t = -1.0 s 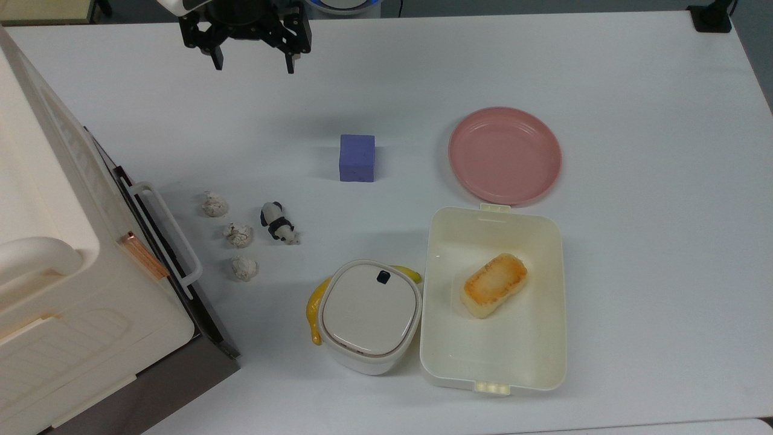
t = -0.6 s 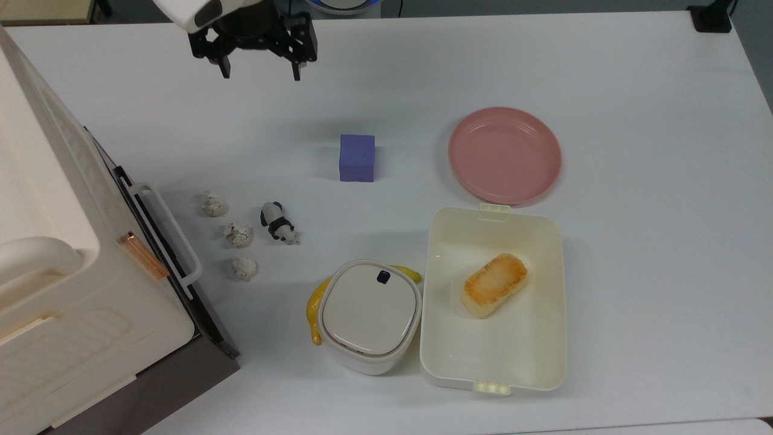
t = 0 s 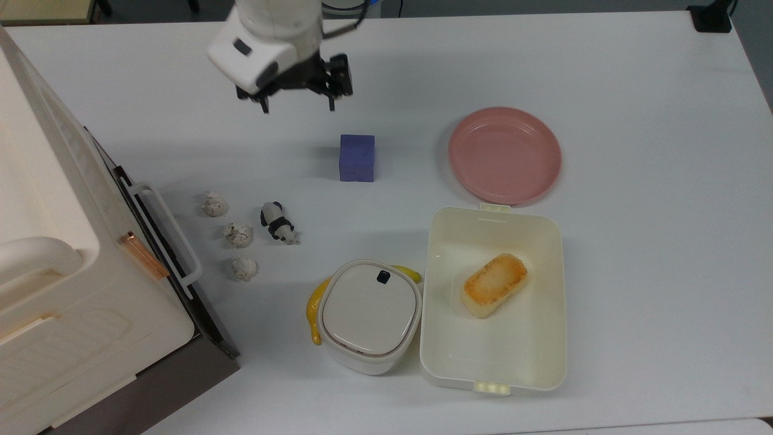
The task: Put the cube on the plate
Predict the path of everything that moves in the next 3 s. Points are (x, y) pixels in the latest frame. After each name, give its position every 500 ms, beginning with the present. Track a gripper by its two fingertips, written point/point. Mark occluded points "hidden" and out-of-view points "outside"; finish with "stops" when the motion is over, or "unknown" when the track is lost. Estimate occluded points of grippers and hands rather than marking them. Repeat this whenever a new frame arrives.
purple cube: (358, 158) (358, 158) (363, 157) (432, 130) (503, 128) (524, 130) (515, 124)
gripper: (271, 111)/(330, 108) (326, 154)/(378, 152) (348, 168)/(382, 168) (415, 136)/(446, 137) (479, 126)/(527, 133) (457, 104)/(512, 114) (328, 56)/(391, 64)

